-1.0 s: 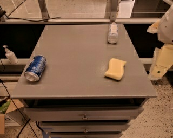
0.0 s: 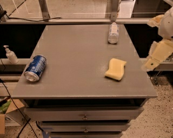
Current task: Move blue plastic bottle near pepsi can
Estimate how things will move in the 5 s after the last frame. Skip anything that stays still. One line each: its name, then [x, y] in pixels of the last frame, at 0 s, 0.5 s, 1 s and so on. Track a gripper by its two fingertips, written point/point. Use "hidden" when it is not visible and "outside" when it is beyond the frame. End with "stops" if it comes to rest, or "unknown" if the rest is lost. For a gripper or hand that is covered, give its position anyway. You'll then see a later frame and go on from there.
clear plastic bottle: [113, 33] [113, 33] [113, 33] [113, 33] [113, 33] [113, 33] [113, 33] [113, 33] [113, 33] [112, 33] [109, 32]
robot gripper with yellow fingers: [144, 69]/[148, 23] [139, 64]/[145, 20] [134, 60]/[142, 18] [121, 51]/[133, 20] [107, 40]/[118, 27] [106, 41]/[117, 28] [104, 39]/[114, 29] [100, 36]/[112, 28] [98, 36]/[110, 27] [98, 37]/[110, 28] [101, 37]/[110, 31]

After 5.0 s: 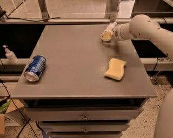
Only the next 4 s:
clear plastic bottle: [109, 32] [105, 29] stops
robot gripper with yellow fingers: [101, 37]/[110, 31] [109, 37]/[110, 34] [108, 37]/[108, 34] [104, 38]/[103, 36] [98, 39]/[97, 37] [96, 42]/[94, 40] [89, 49]/[88, 46] [88, 50]/[86, 48] [87, 51]/[85, 48]

